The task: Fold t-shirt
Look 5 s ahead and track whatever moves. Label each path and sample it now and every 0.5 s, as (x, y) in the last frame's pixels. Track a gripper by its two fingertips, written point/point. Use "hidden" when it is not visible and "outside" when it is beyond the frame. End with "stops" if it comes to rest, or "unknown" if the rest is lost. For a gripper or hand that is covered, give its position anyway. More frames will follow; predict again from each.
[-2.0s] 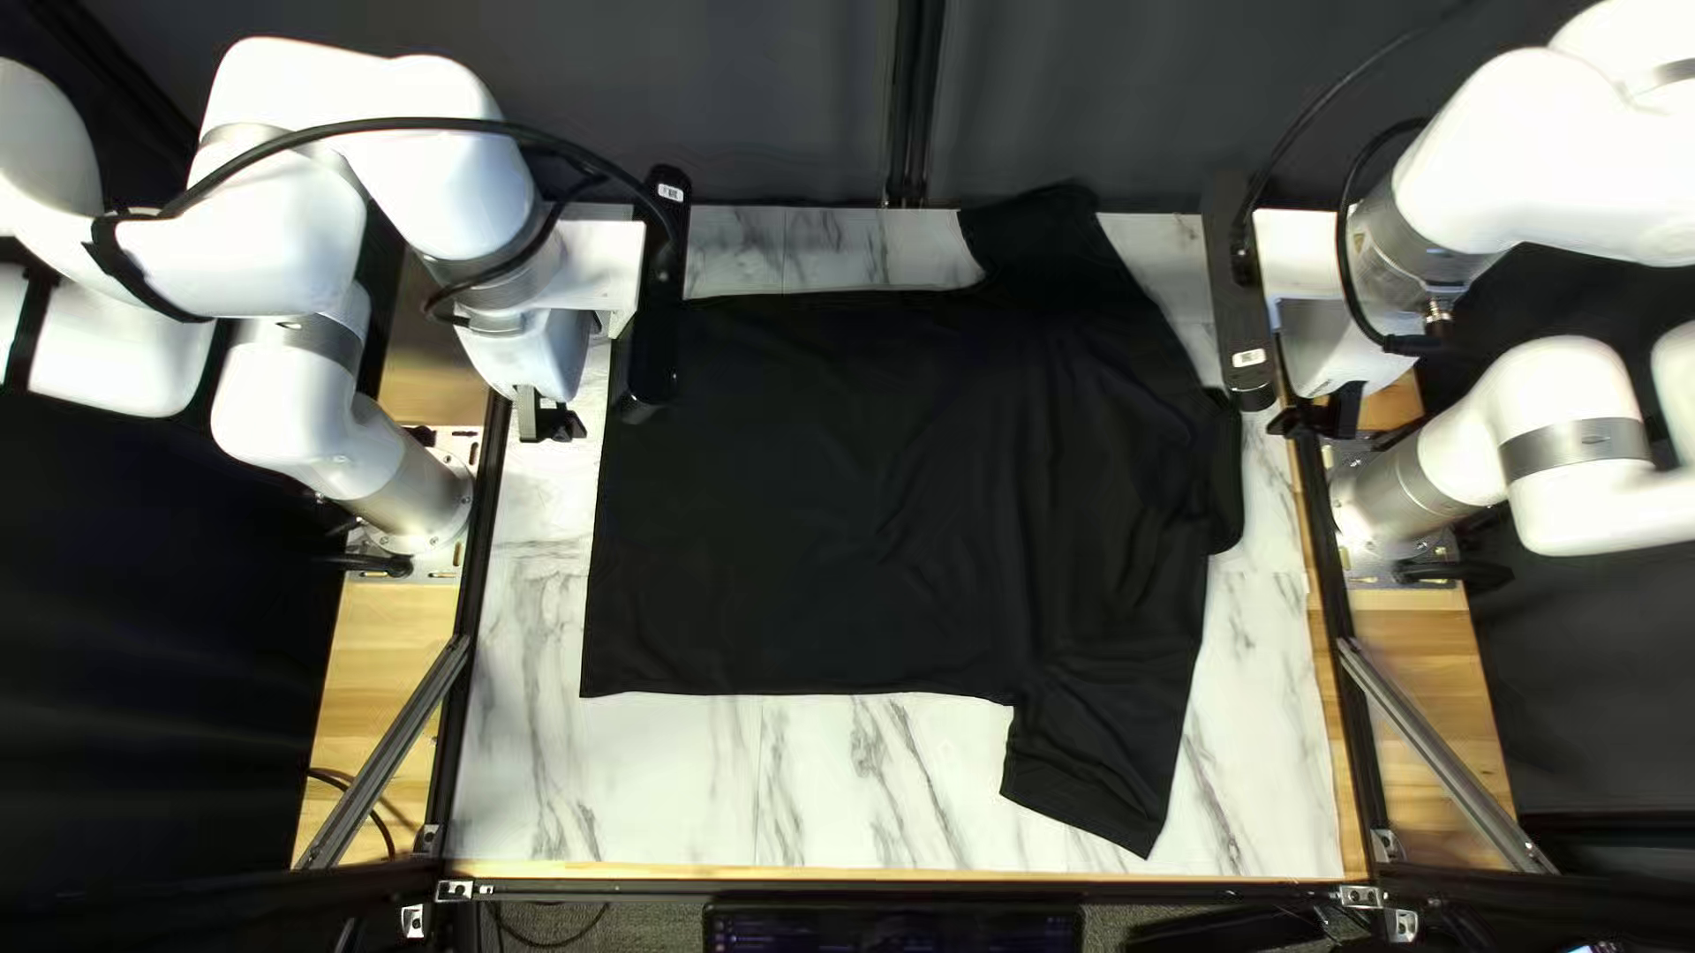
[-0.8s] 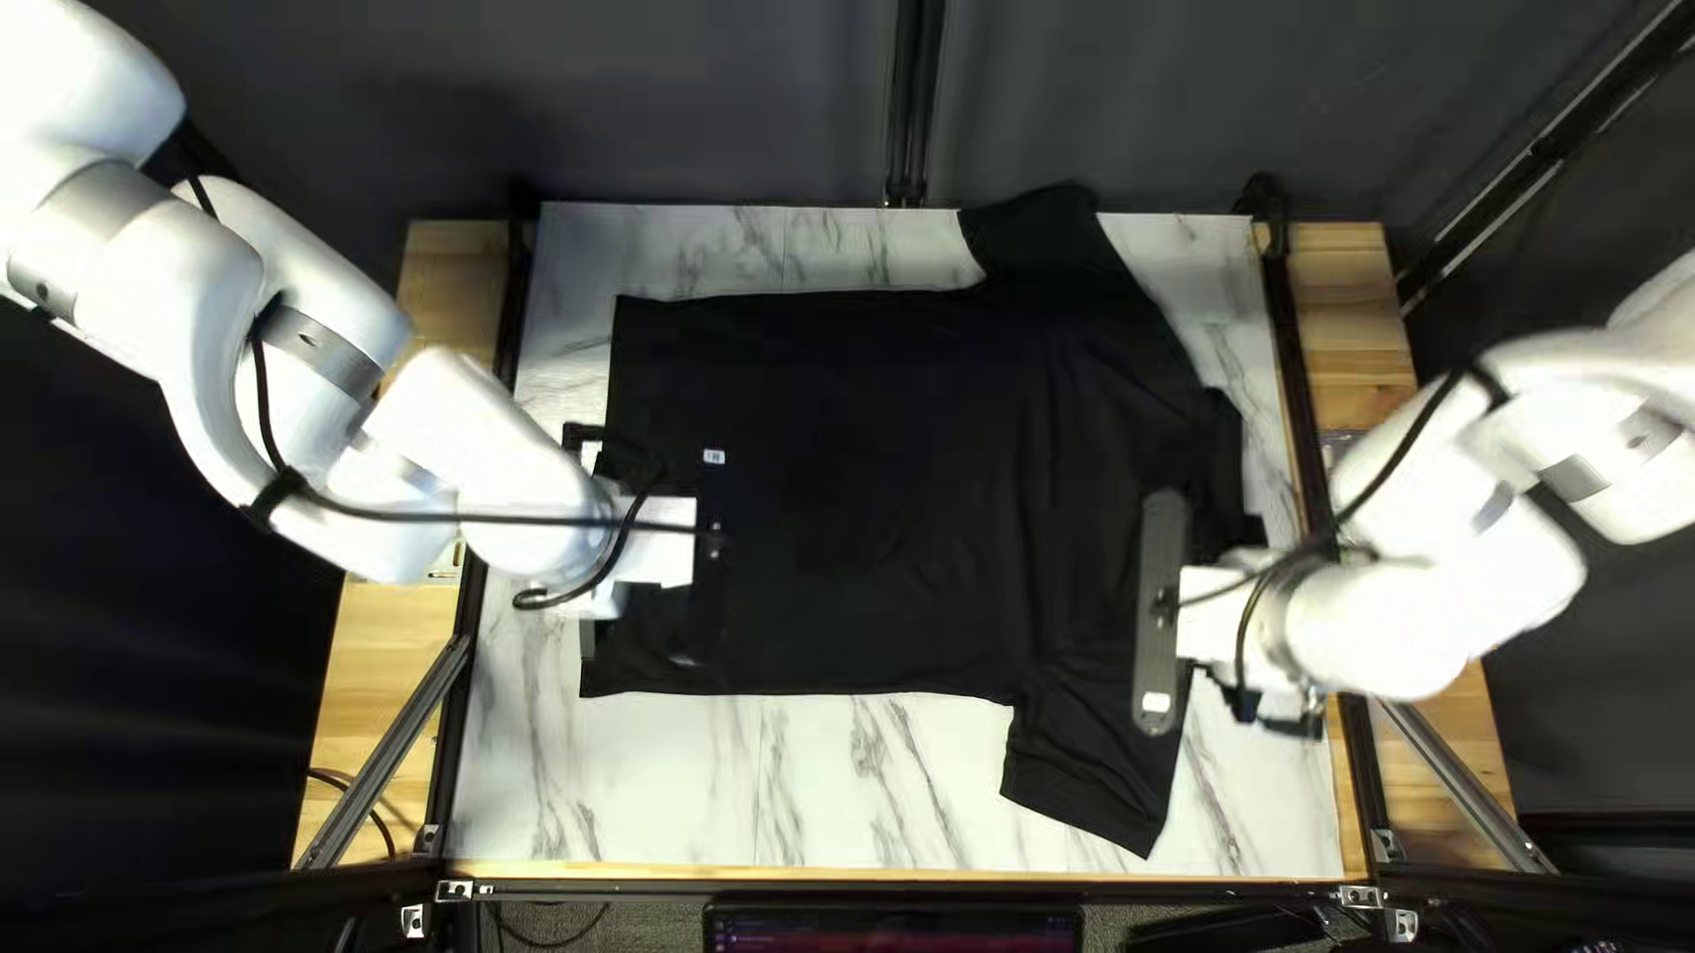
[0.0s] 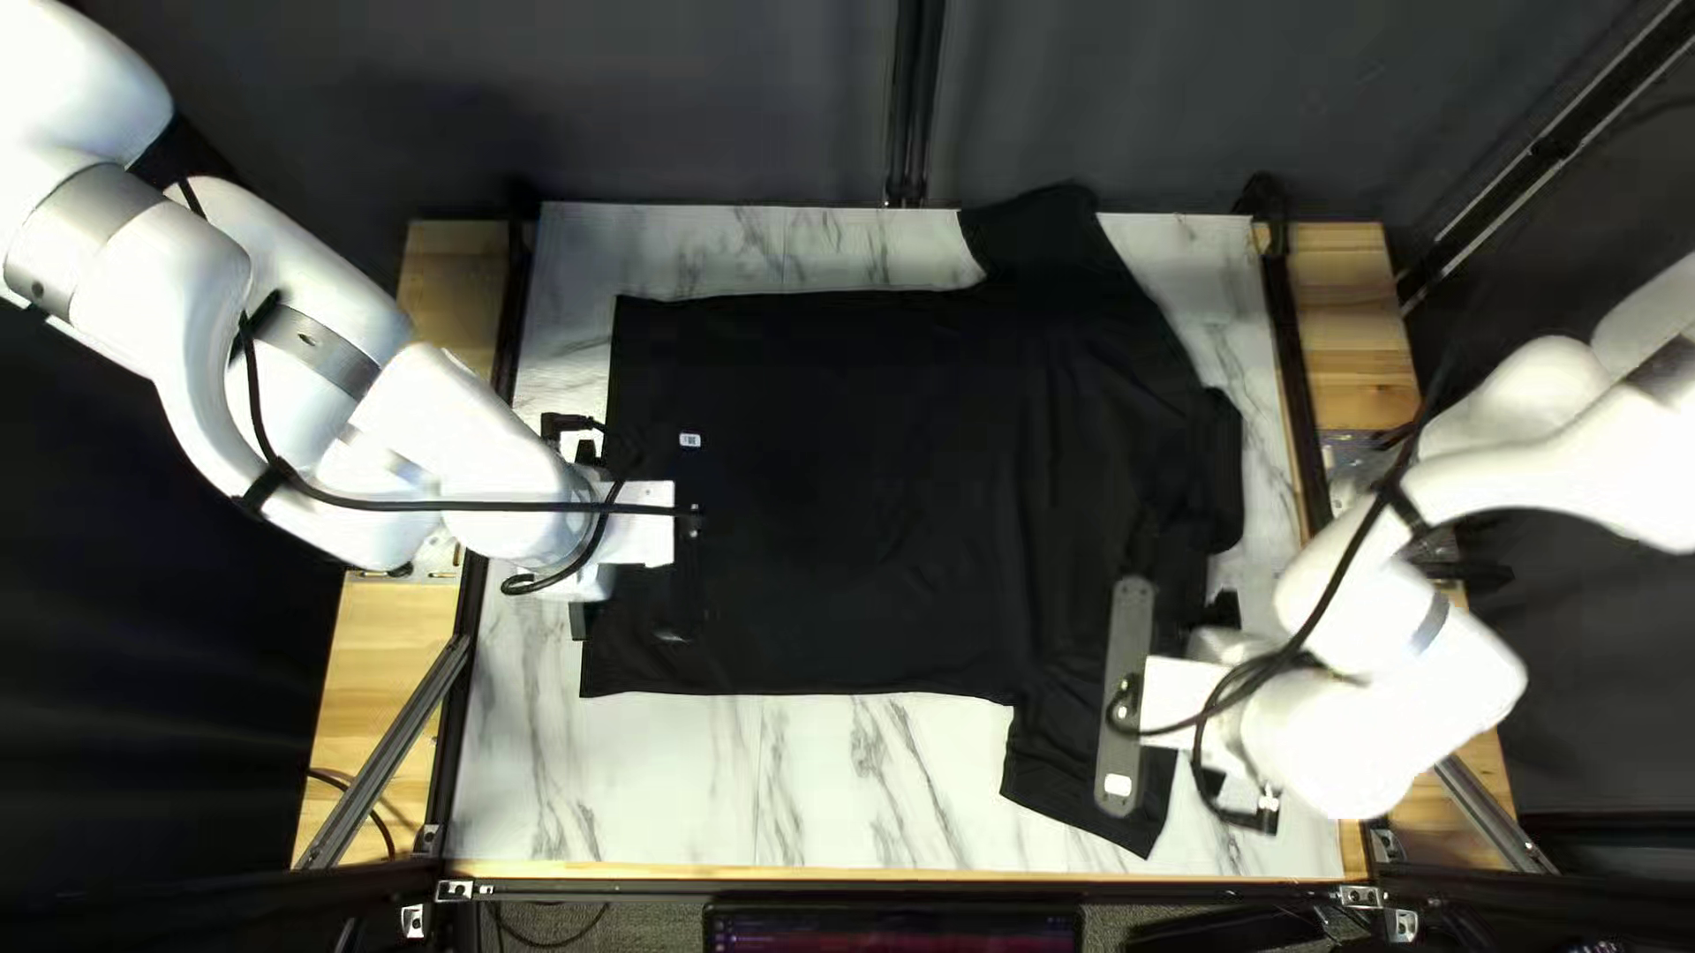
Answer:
black t-shirt: (927, 500) (927, 500) (927, 500) (927, 500) (927, 500) (927, 500) (927, 500) (928, 500) (928, 495) (919, 479) (914, 466)
right gripper: (1208, 717)/(1224, 622) (1184, 768)/(1203, 689) (1165, 826)/(1179, 752) (1158, 828)/(1168, 754) (1160, 831)/(1171, 757) (1151, 805)/(1155, 781) (1152, 799)/(1155, 789) (1160, 799)/(1163, 789) (1188, 755)/(1190, 744) (1213, 660)/(1215, 650) (1214, 577)/(1217, 567)

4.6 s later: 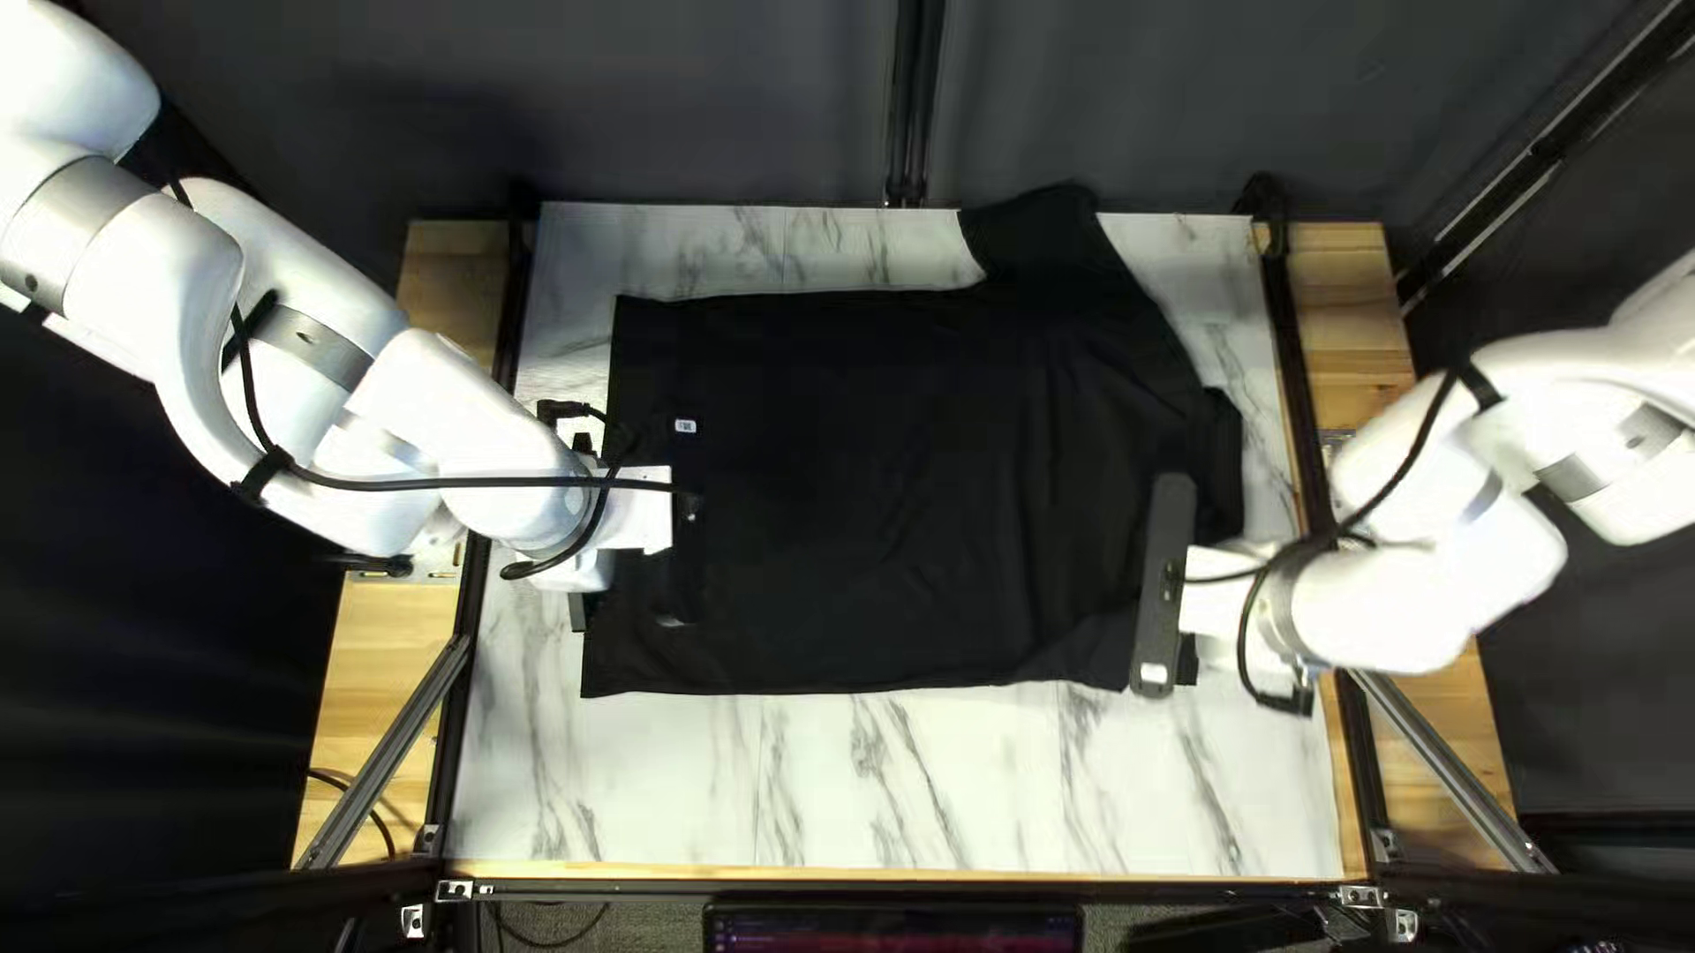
black t-shirt: (916, 474) (914, 463) (912, 458) (911, 452) (914, 444) stops
left gripper: (577, 630)/(585, 559) (577, 630)/(585, 559) (577, 630)/(585, 559) (577, 630)/(585, 559) (577, 630)/(585, 559) (577, 630)/(585, 559) (585, 624)/(592, 552) (589, 616)/(594, 545) (588, 614)/(593, 543) (614, 622)/(615, 547) (672, 675)/(660, 600)
right gripper: (1218, 633)/(1221, 622) (1213, 558)/(1215, 547) (1207, 535)/(1210, 525) (1201, 512)/(1204, 501) (1173, 471)/(1176, 460) (1172, 479)/(1180, 446) (1184, 533)/(1197, 472) (1180, 547)/(1194, 481) (1190, 500)/(1198, 432) (1197, 471)/(1202, 402) (1197, 471)/(1202, 402)

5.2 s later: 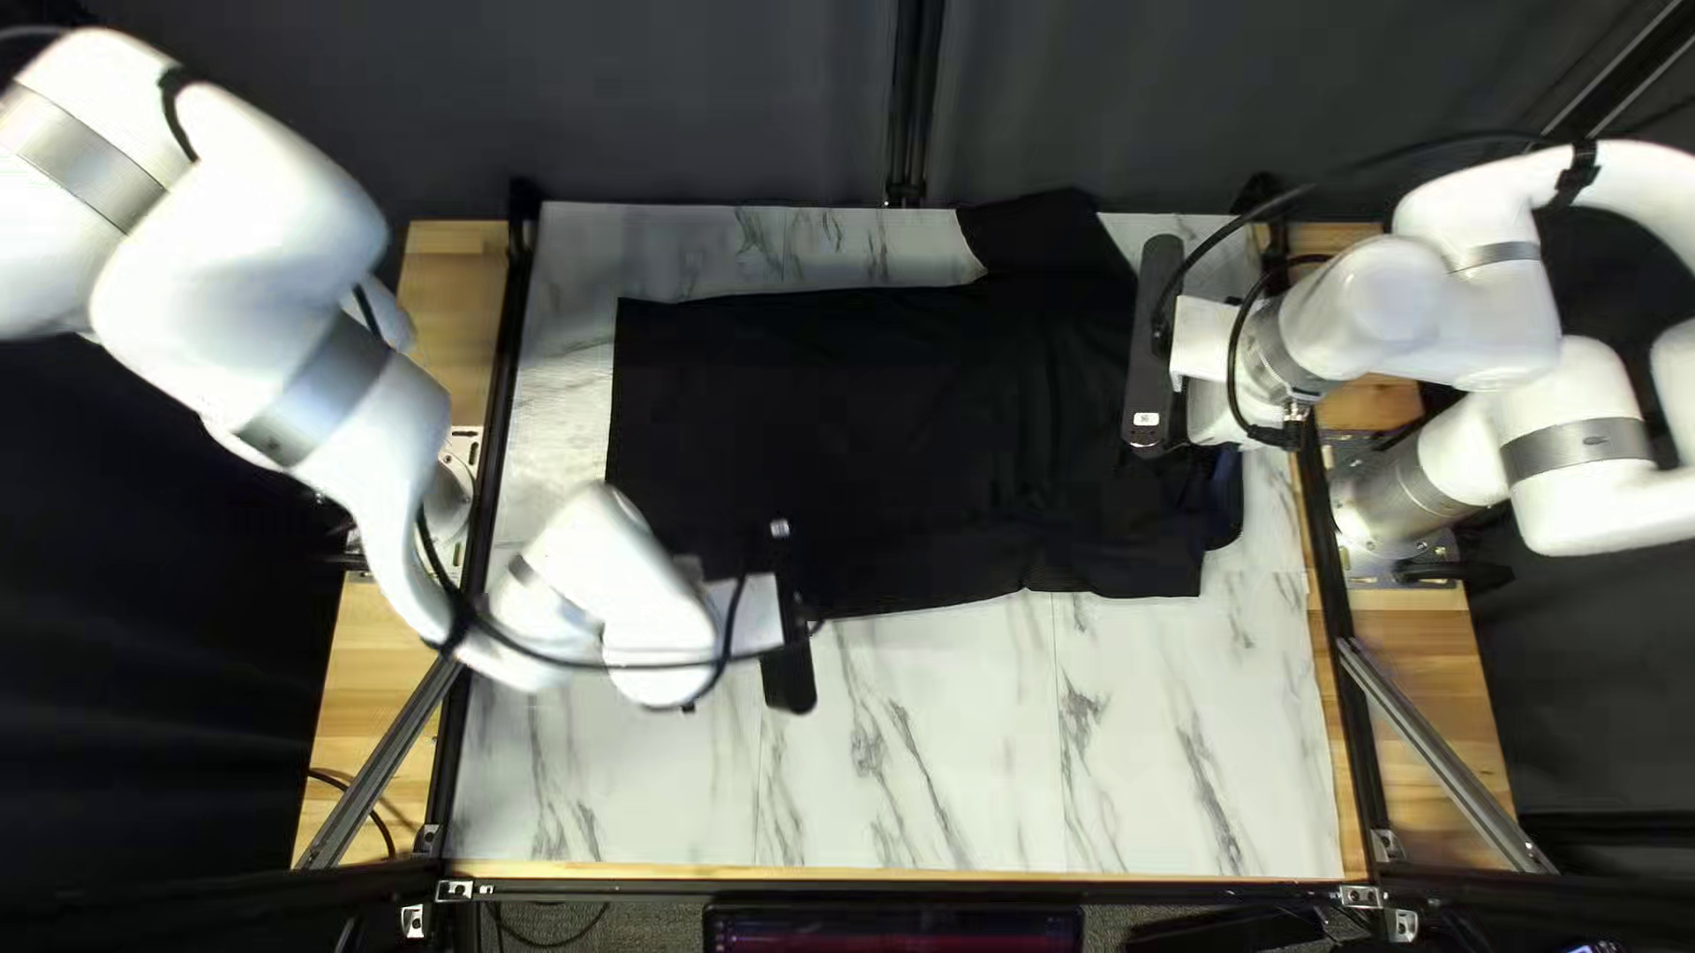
left gripper: (699, 709)/(681, 635) (726, 686)/(703, 618) (753, 662)/(726, 601) (780, 639)/(749, 583) (745, 664)/(711, 604) (707, 691)/(671, 626) (649, 756)/(614, 688) (618, 783)/(591, 712) (642, 762)/(617, 695) (649, 732)/(625, 668) (644, 684)/(637, 670)

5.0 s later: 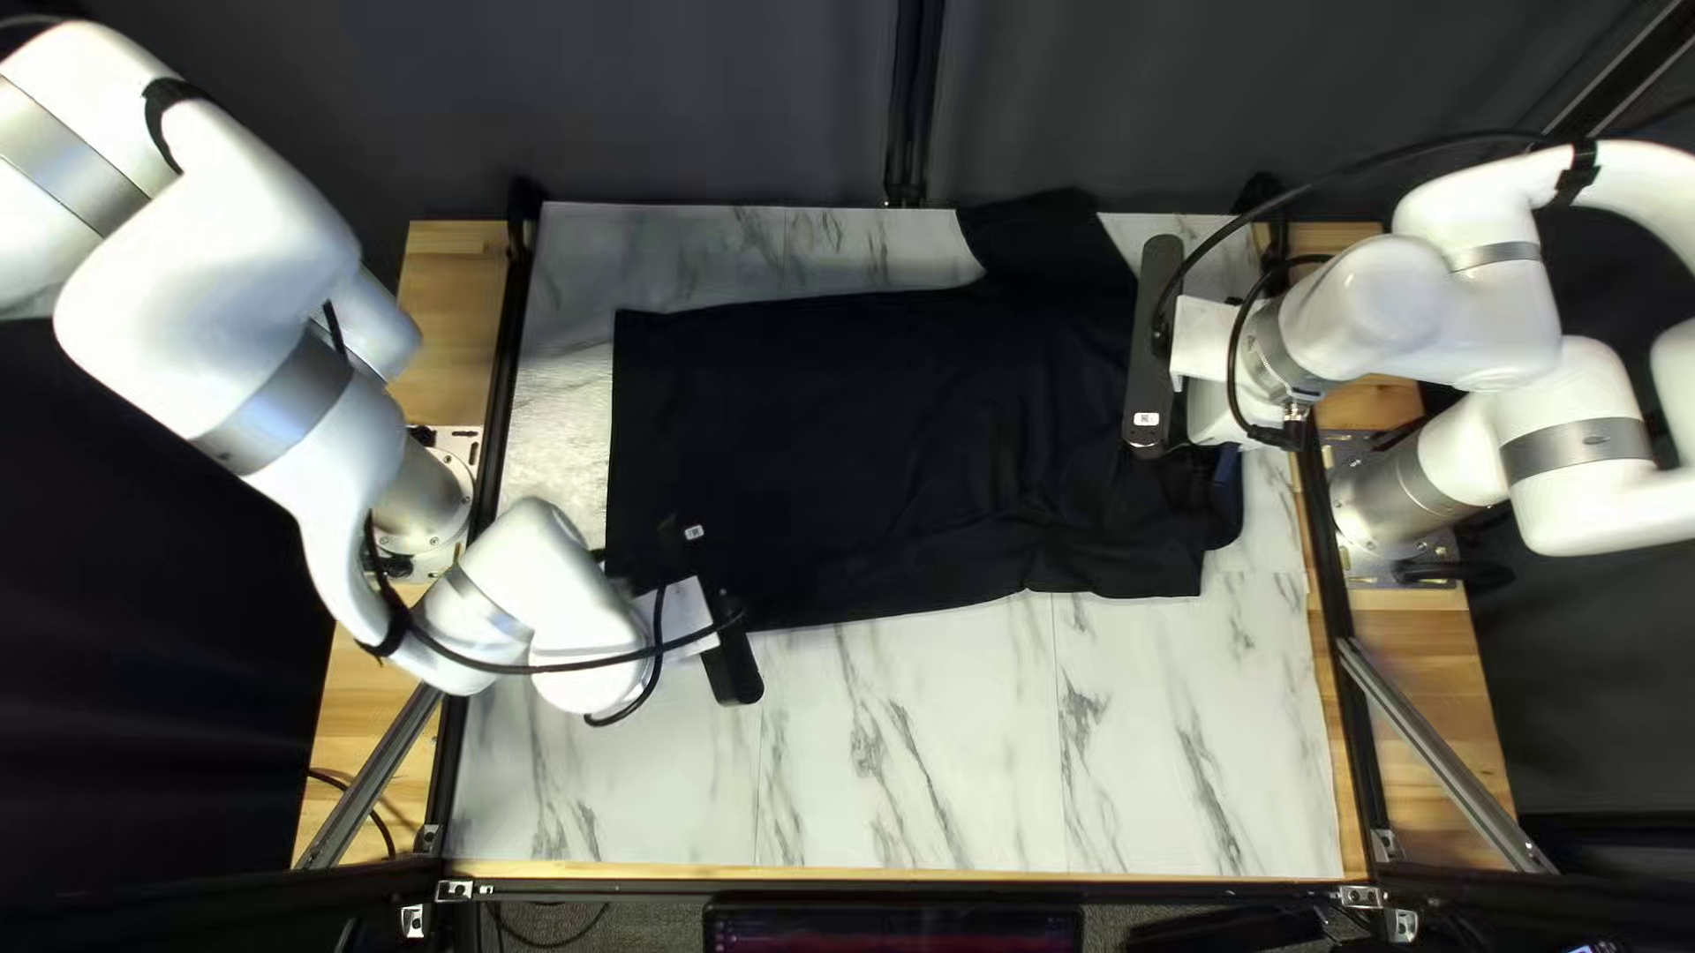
left gripper: (644, 680)/(638, 670) (668, 575)/(662, 563) (682, 579)/(670, 550) (696, 584)/(678, 537) (719, 583)/(696, 522) (751, 566)/(728, 508) (750, 559)/(726, 500) (734, 536)/(726, 518) (721, 557)/(699, 504) (703, 566)/(676, 506) (682, 549)/(671, 525)

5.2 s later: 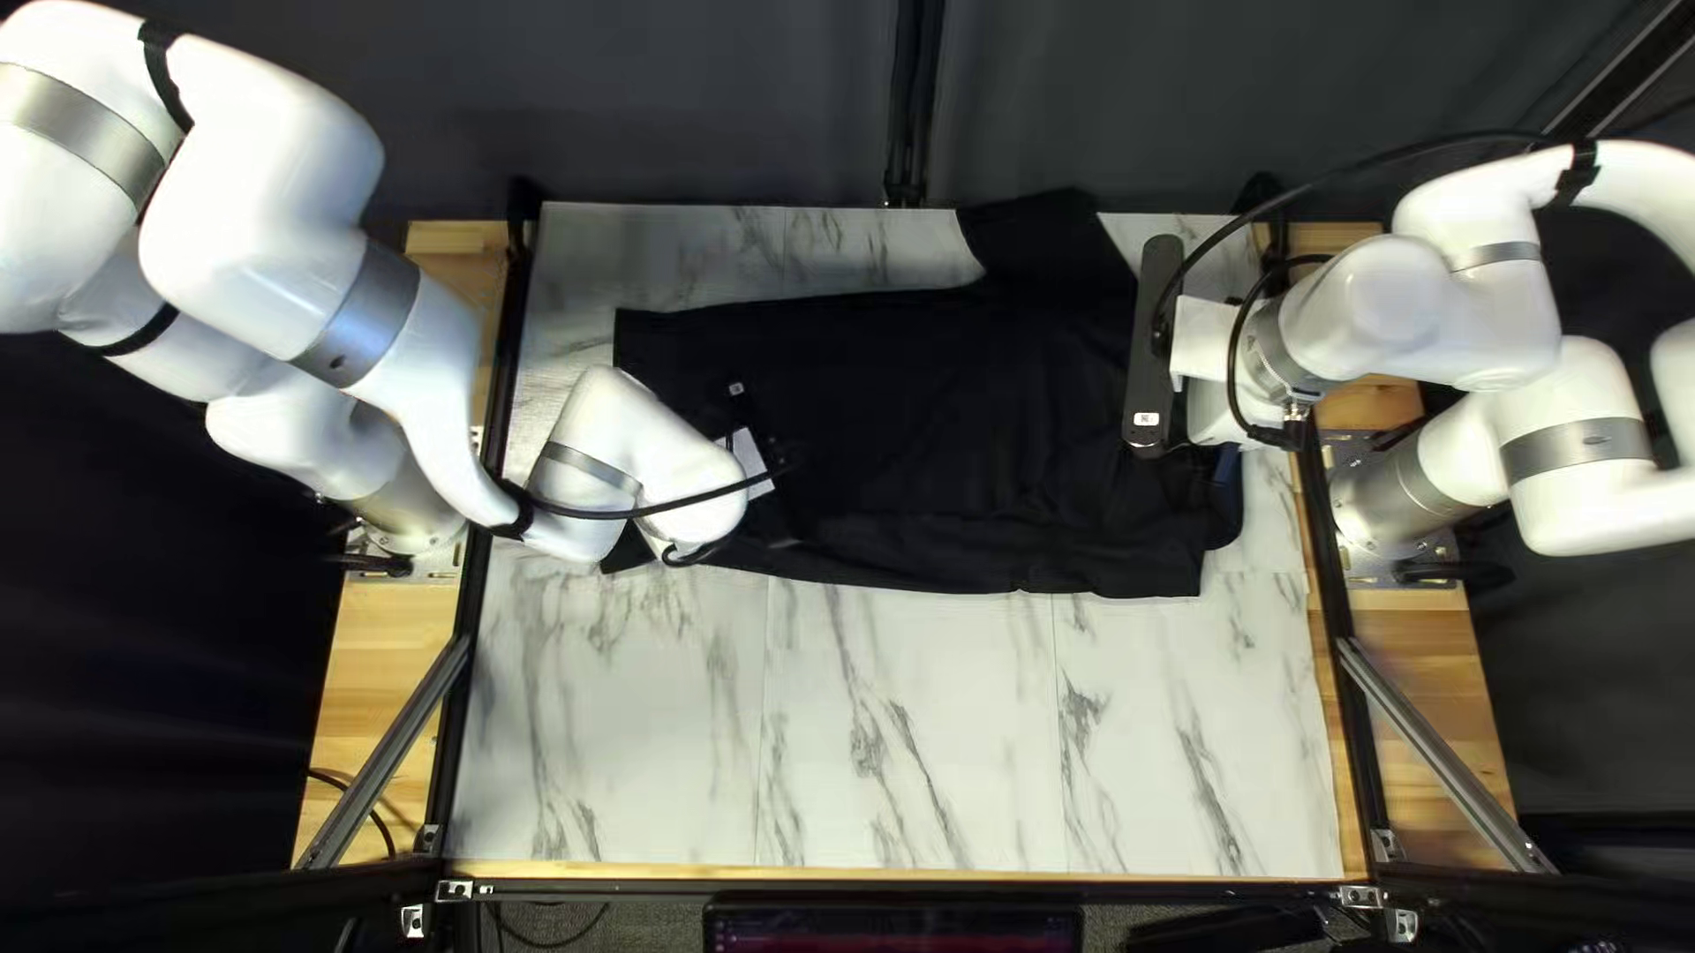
left gripper: (675, 543)/(670, 532) (675, 558)/(670, 548) (676, 622)/(671, 612) (676, 614)/(671, 603) (674, 571)/(669, 560) (673, 536)/(668, 526) (670, 606)/(649, 551) (647, 647)/(621, 584) (624, 621)/(610, 590) (608, 610)/(603, 599) (602, 619)/(595, 607)

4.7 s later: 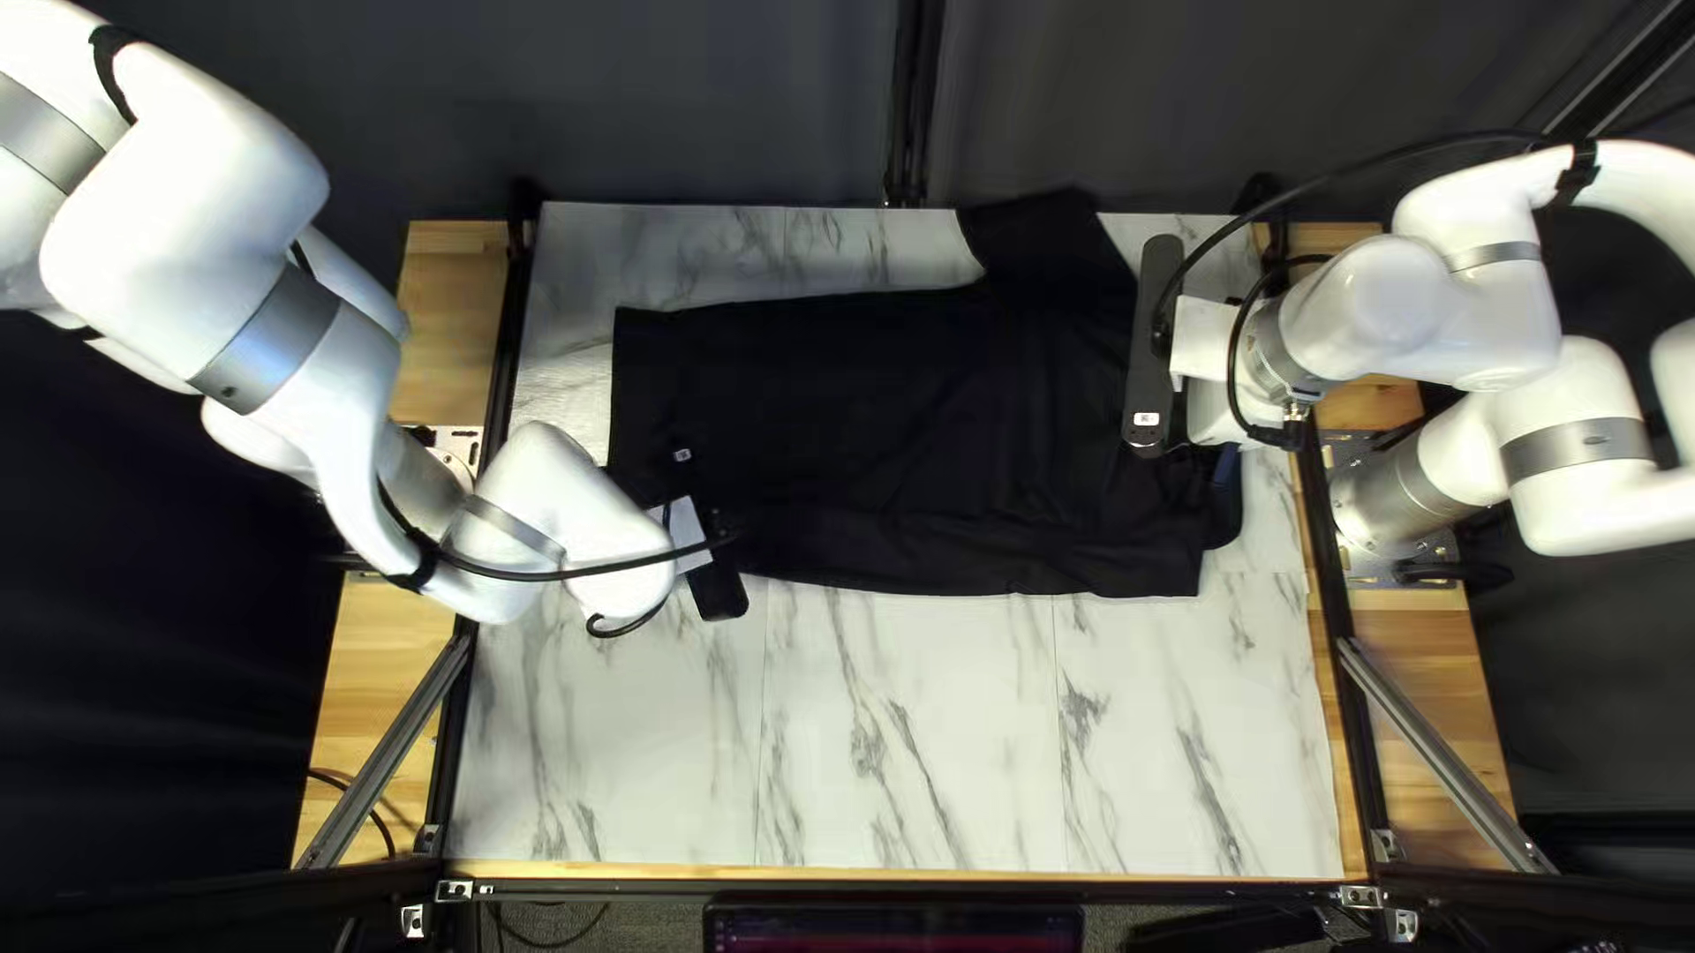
left gripper: (606, 609)/(601, 598) (599, 625)/(592, 611) (638, 630)/(616, 571) (697, 583)/(697, 515) (743, 580)/(751, 513) (759, 574)/(769, 514) (768, 552)/(774, 521) (774, 536)/(778, 521) (783, 543)/(788, 512) (704, 537)/(711, 476) (633, 529)/(633, 461)

